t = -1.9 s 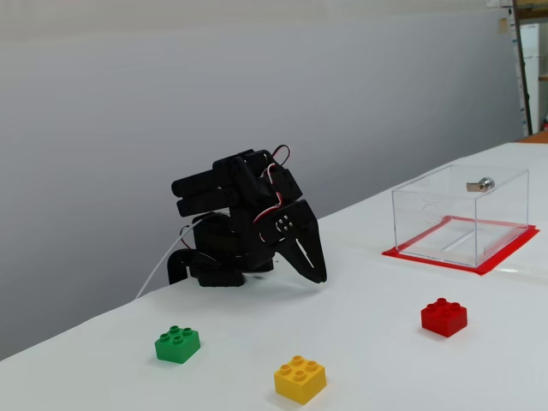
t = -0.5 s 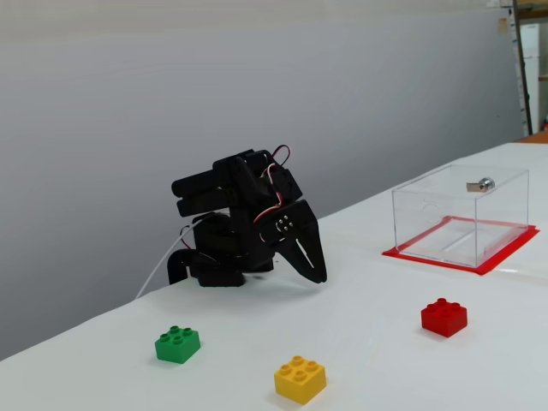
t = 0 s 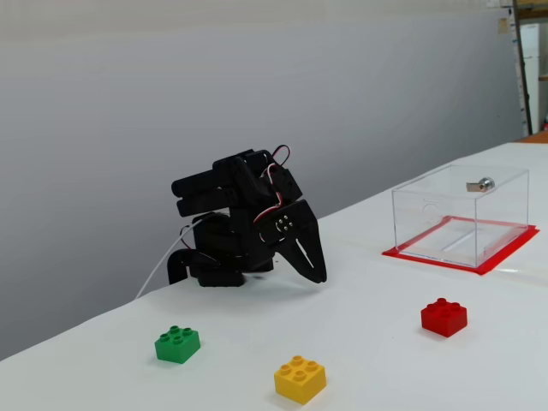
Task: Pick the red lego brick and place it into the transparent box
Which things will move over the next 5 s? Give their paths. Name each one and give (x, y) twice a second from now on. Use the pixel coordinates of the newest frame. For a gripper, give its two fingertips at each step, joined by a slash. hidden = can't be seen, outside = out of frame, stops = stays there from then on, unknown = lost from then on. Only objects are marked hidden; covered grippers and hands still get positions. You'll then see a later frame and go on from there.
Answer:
gripper: (314, 291)/(314, 291) (314, 291)/(314, 291) (314, 291)/(314, 291) (314, 291)/(314, 291) (323, 276)/(323, 276) (335, 246)/(335, 246) (370, 246)/(370, 246) (408, 272)/(408, 272) (416, 290)/(404, 299) (426, 301)/(404, 321) (443, 307)/(423, 327)

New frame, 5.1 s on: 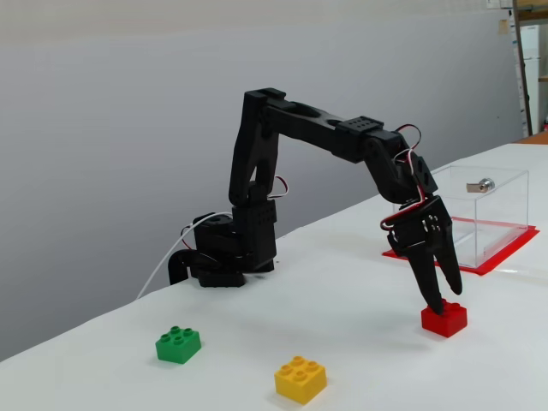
red lego brick: (444, 318) (444, 318) (446, 317) (449, 314) (450, 283) (420, 184) (429, 163) (439, 142) (448, 129) (455, 146) (460, 157)
gripper: (446, 307)/(426, 328) (440, 322)/(420, 343) (444, 328)/(425, 349) (446, 329)/(435, 341) (447, 304)/(436, 315) (420, 209)/(408, 217) (407, 172)/(396, 179) (427, 154)/(427, 158) (439, 146)/(446, 147) (441, 168)/(451, 169) (442, 176)/(453, 178)

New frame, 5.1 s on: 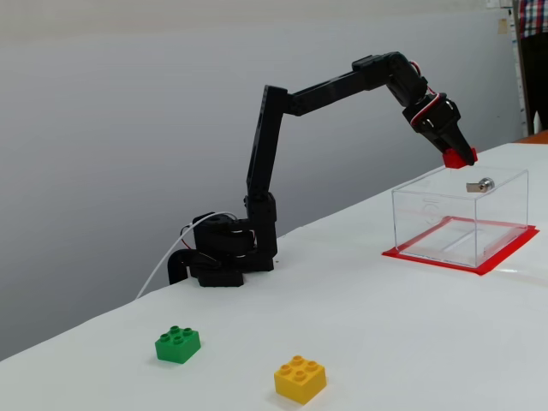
red lego brick: (460, 157) (484, 232) (486, 235) stops
gripper: (441, 176)/(454, 178) (444, 174)/(461, 176) (438, 177)/(439, 177) (432, 140)/(432, 140) (404, 120)/(404, 120) (348, 139)/(348, 139) (327, 173)/(327, 173) (338, 240)/(338, 240) (343, 270)/(343, 270) (326, 290)/(326, 290) (312, 292)/(312, 292)

